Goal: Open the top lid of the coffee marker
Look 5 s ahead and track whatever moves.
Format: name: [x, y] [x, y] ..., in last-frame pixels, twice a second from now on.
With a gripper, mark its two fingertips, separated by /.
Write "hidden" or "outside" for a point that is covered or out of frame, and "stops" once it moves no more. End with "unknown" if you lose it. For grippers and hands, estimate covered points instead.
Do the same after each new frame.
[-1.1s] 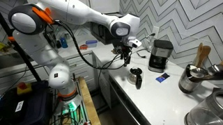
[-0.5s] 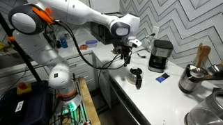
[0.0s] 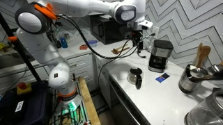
gripper: [139, 53]/[134, 47] [150, 48]/[145, 42] [154, 47]/[150, 40] [156, 50]/[156, 40] [155, 50]/[156, 40] [158, 52]/[158, 42] [161, 52]/[160, 42] [166, 49]/[165, 39] [166, 50]/[166, 40] [165, 49]/[166, 39] [165, 48]/[166, 37]

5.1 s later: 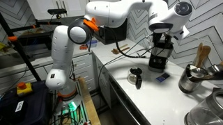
black coffee maker lid: [164, 42] [165, 39] [165, 37] [166, 35] [166, 33] [166, 32] stops
gripper: [165, 46]/[166, 35] [165, 41]/[164, 31] [164, 37]/[163, 28] [162, 35]/[159, 26] [162, 32]/[157, 25] [161, 31]/[155, 24] [162, 28]/[156, 21] [162, 27]/[155, 20] [162, 26]/[155, 20] [161, 26]/[155, 20] [162, 23]/[154, 19]

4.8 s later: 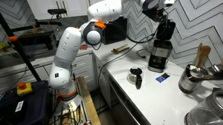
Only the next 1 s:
gripper: [162, 24]/[154, 19] [162, 22]/[154, 18] [162, 17]/[153, 15]

